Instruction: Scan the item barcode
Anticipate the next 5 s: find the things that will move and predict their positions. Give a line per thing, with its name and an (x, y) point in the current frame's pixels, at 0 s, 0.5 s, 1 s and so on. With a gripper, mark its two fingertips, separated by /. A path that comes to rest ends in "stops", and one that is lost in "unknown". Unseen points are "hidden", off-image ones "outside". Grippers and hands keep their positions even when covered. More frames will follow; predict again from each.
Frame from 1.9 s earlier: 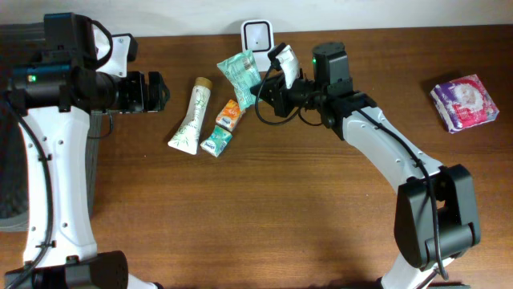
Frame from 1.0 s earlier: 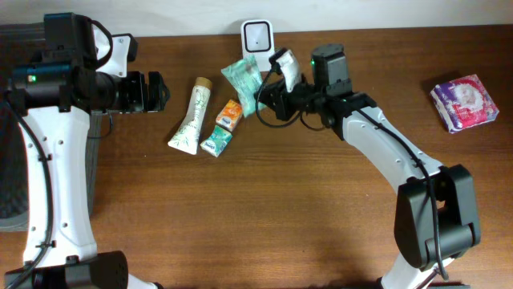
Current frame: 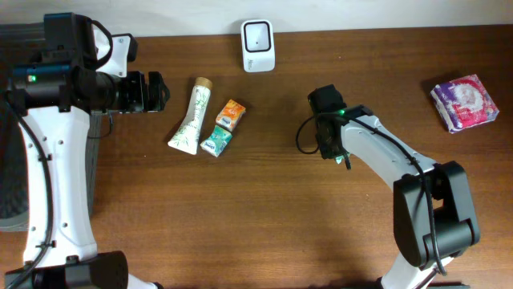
teal wipes packet: (333, 144) (313, 133) (301, 132) (297, 135) (290, 101) (270, 35) (259, 27) (292, 51) (375, 62) (469, 126) (478, 151)
robot's right gripper: (339, 147)/(345, 146) (307, 152)/(315, 148) (272, 140)/(295, 130) (283, 124)/(308, 125) (298, 133)/(298, 134) (274, 30)/(274, 30) (263, 34)/(263, 34) (262, 52)/(262, 52) (392, 61)/(392, 61) (499, 128)/(499, 129) (483, 129)/(489, 143)

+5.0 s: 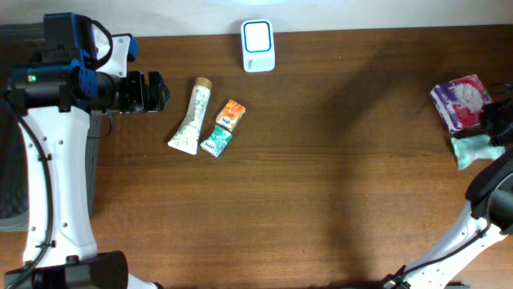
small orange tissue pack: (230, 115) (230, 115) (230, 115) (230, 115) (231, 117) (244, 117) (274, 90) (270, 72) (261, 64) (258, 67) hidden
robot's right gripper: (483, 129)/(489, 143) (439, 84)/(451, 98) (241, 83)/(275, 86) (228, 108)/(246, 116) (228, 117)/(237, 121) (266, 121)/(266, 121) (285, 96)/(285, 96) (268, 63)/(268, 63) (264, 65)/(264, 65) (266, 81)/(266, 81) (282, 34)/(282, 34)

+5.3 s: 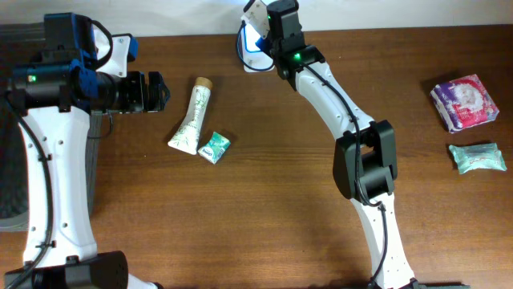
small teal tissue pack: (214, 148) (214, 148) (214, 148) (214, 148) (214, 148) (214, 148) (214, 148) (216, 147) (218, 147) (220, 147) (224, 151)
robot's right gripper: (268, 20)/(268, 20) (269, 26)/(269, 26) (275, 27)/(275, 27) (432, 69)/(433, 69) (455, 127)/(455, 127) (420, 111)/(431, 121) (258, 111)/(285, 115) (205, 133)/(226, 127) (251, 148)/(251, 148) (223, 116)/(242, 114) (210, 144)/(222, 140)

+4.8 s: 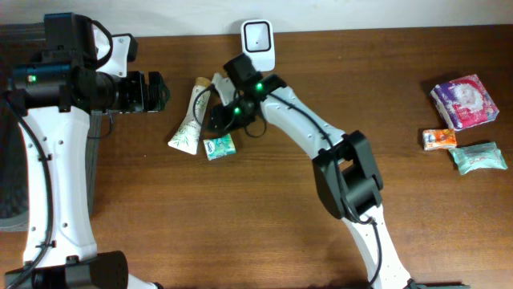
small teal tissue pack: (220, 147) (230, 156) (230, 156) (235, 154) (251, 134) (270, 102) (286, 77) hidden hidden hidden hidden
robot's right gripper: (207, 130)/(219, 126) (233, 161)/(247, 157) (228, 149)/(243, 143) (230, 159)/(230, 159) (266, 109)/(266, 109) (298, 75)/(298, 75) (286, 81)/(286, 81) (285, 69)/(285, 69) (270, 20)/(270, 20) (302, 34)/(302, 34) (423, 102)/(425, 103)

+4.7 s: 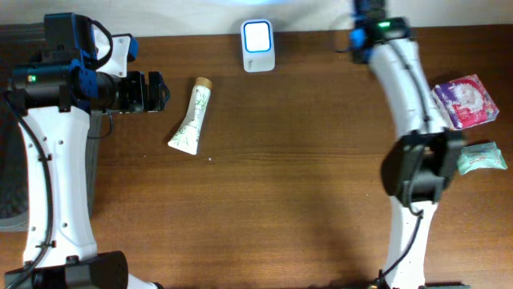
white tube with gold cap: (192, 118) (192, 118) (192, 118) (192, 118) (192, 118) (192, 118) (192, 118) (192, 118) (192, 118) (205, 119) (244, 136)
robot's left gripper: (125, 98)/(168, 94) (125, 98)/(168, 94) (125, 98)/(168, 94) (125, 98)/(168, 94) (125, 98)/(168, 94) (125, 98)/(168, 94) (128, 95)/(171, 91) (183, 82)/(218, 89) (186, 81)/(210, 86) (200, 112)/(213, 115) (262, 136)/(270, 138)
robot's right gripper: (380, 53)/(381, 53) (412, 115)/(448, 123) (384, 81)/(427, 91) (365, 106)/(417, 104) (318, 96)/(358, 90) (235, 102)/(266, 106) (410, 85)/(450, 105) (415, 85)/(455, 107) stops

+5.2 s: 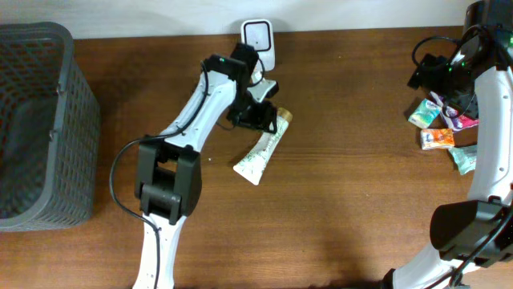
white tube with gold cap: (264, 148) (264, 148) (283, 149) (287, 149) (282, 148) (224, 127) (234, 140) (243, 145) (258, 142) (270, 140) (270, 140)
robot's left gripper: (258, 129)/(277, 133) (252, 147)/(275, 149) (274, 160)/(274, 160) (267, 136)/(293, 133) (295, 140)/(295, 140) (216, 109)/(216, 109) (249, 141)/(266, 145) (216, 124)/(249, 123) (264, 137)/(273, 135) (201, 91)/(240, 85) (151, 85)/(191, 76)
robot's right gripper: (415, 85)/(455, 107) (415, 86)/(455, 107) (415, 86)/(455, 107) (415, 86)/(455, 107) (415, 86)/(455, 107) (415, 86)/(455, 107) (415, 86)/(455, 107) (415, 86)/(455, 107) (415, 86)/(455, 107) (415, 86)/(455, 107) (402, 70)/(437, 93)

